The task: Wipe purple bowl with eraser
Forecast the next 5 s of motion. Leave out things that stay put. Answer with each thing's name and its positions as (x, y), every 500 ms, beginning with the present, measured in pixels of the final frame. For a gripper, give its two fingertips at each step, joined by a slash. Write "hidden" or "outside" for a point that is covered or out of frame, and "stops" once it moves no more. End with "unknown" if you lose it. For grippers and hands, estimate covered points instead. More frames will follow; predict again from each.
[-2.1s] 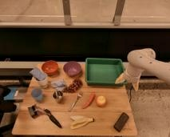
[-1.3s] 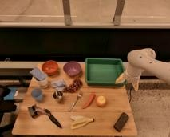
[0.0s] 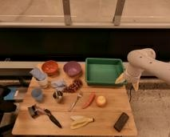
black eraser: (121, 122) (121, 122) (121, 122) (121, 122) (121, 122) (121, 122) (121, 122) (121, 122) (121, 122) (124, 111) (122, 93)
robot's right gripper: (118, 83)/(137, 90) (118, 83)/(137, 90) (118, 83)/(137, 89) (117, 91)/(136, 97) (118, 99)/(137, 106) (118, 107)/(137, 115) (117, 114)/(136, 122) (116, 117)/(132, 123) (121, 119)/(126, 120) (125, 108)/(129, 110) (125, 91)/(128, 93)

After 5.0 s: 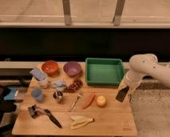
black eraser: (122, 93) (114, 79) (112, 81) (125, 96) (127, 97) (130, 97) (121, 91) (107, 83) (101, 81) (94, 77) (85, 71)
robot's right gripper: (125, 91)/(128, 93) (117, 76)/(121, 77) (114, 78)/(118, 79) (127, 92)/(131, 94) (134, 97)/(138, 99) (134, 97)/(138, 99) (125, 87)/(129, 89) (107, 79)/(110, 79) (100, 76)/(104, 77) (100, 75)/(104, 75) (89, 67)/(92, 67)

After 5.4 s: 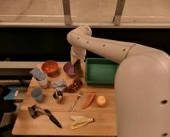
black eraser: (77, 66) (71, 66) (71, 66) (69, 67) (74, 66) (74, 63) (65, 62) (67, 64) (76, 63) (70, 59) (68, 64)
robot's right gripper: (79, 63)/(82, 62) (72, 63)/(75, 62) (72, 63)/(75, 63) (70, 64)/(73, 63) (75, 63)/(78, 63) (75, 60)/(78, 60) (66, 59)/(69, 59) (68, 62)/(71, 61) (76, 61)/(80, 60) (72, 56)/(75, 56) (67, 59)/(70, 59)

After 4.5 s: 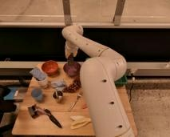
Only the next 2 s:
black eraser: (70, 59) (68, 64) (67, 64) (68, 63) (68, 63)
robot's right gripper: (72, 56)/(75, 56) (67, 59)/(70, 59) (74, 66)/(77, 65) (75, 61)/(78, 60) (69, 59)/(72, 59)

